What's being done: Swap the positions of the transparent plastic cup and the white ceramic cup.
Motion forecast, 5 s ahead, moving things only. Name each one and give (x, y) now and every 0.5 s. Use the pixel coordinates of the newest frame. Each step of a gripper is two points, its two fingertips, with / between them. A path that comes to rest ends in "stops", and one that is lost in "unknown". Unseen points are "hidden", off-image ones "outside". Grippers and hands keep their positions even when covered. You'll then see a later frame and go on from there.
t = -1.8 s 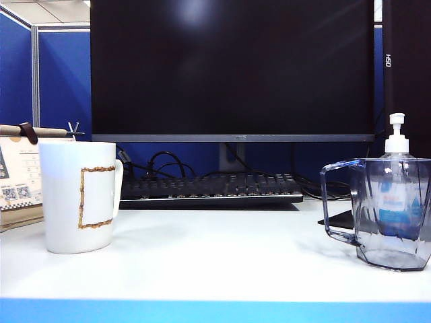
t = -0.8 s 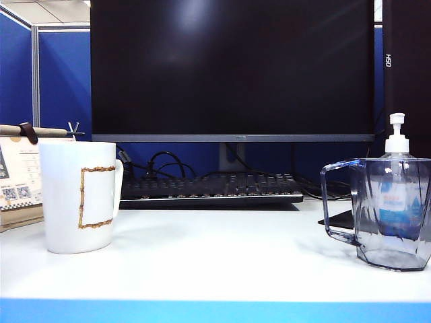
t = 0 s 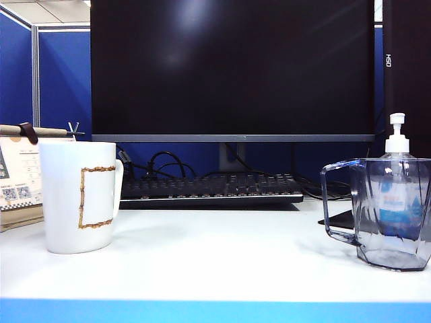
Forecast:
robot's left gripper: outside outside outside outside outside outside outside (16, 98)/(32, 79) (34, 139)/(54, 125) (37, 145)/(58, 132) (40, 157)/(61, 145)

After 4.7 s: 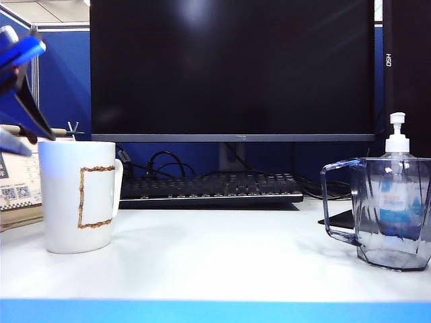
white ceramic cup: (79, 196) (79, 192) (79, 188) (79, 183) (100, 148) (90, 167) (79, 173) (72, 176) stops
robot's left gripper: (38, 154)/(59, 141) (39, 158)/(60, 146) (39, 169)/(61, 156) (42, 177)/(45, 175) (81, 129)/(83, 128) (62, 156)/(65, 155) (54, 154)/(56, 153) (47, 156)/(49, 155) (44, 158)/(46, 157) stops
robot's right gripper: outside outside outside outside outside outside outside outside (421, 146)/outside (414, 163)/outside (414, 182)/outside

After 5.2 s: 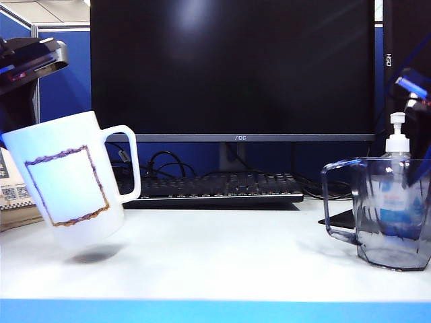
white ceramic cup: (70, 177) (110, 156) (205, 140) (284, 149) (322, 161) (336, 154) (343, 177) (350, 193) (350, 182) (370, 196) (317, 196)
transparent plastic cup: (387, 213) (374, 172) (363, 98) (355, 23) (357, 3) (358, 2) (358, 1) (356, 0) (352, 0) (350, 0) (344, 0)
robot's left gripper: (45, 158)/(48, 157) (73, 147)/(75, 146) (188, 129)/(190, 128) (264, 126)/(266, 125) (291, 143)/(293, 142) (309, 126)/(311, 125) (318, 148)/(320, 148) (324, 170)/(326, 170) (323, 164)/(327, 163) (329, 144)/(345, 141) (248, 135)/(277, 132)
robot's right gripper: (414, 193)/outside (420, 198)/(421, 198) (398, 97)/(399, 97) (390, 19)/(390, 19) (393, 11)/(394, 12) (394, 9)/(394, 10) (396, 11)/(396, 12) (391, 2)/(392, 2) outside outside outside

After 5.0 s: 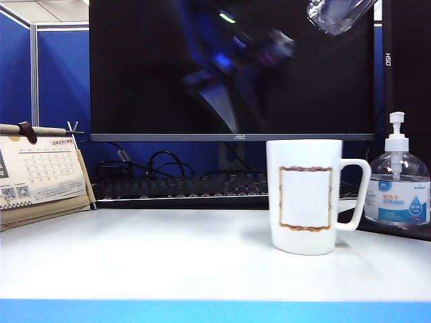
transparent plastic cup: (343, 0) (310, 0) (245, 0) (207, 4) (166, 18) (110, 47) (111, 127) (116, 131) (121, 154) (134, 193) (126, 190)
robot's left gripper: (244, 128)/(272, 123) (193, 81)/(219, 72) outside outside outside outside outside outside outside outside outside
robot's right gripper: outside (343, 5)/(344, 6) (260, 18)/(261, 19) (243, 20)/(244, 21) (191, 45)/(191, 45) (145, 66)/(145, 67) (146, 148)/(147, 148) (155, 142)/(156, 142) (143, 151)/(144, 151) (168, 181)/(169, 181) (156, 176)/(157, 176)

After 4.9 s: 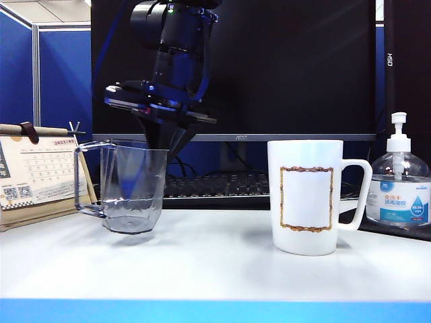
transparent plastic cup: (127, 187) (123, 203) stops
robot's left gripper: outside outside outside outside outside outside outside outside outside (11, 64)/(11, 64) (14, 110)/(14, 110)
robot's right gripper: (157, 176)/(158, 176) (150, 177)/(156, 177) (145, 177)/(165, 178) (134, 137)/(159, 139) outside outside outside outside outside (399, 59)/(400, 59) (401, 115)/(402, 116)

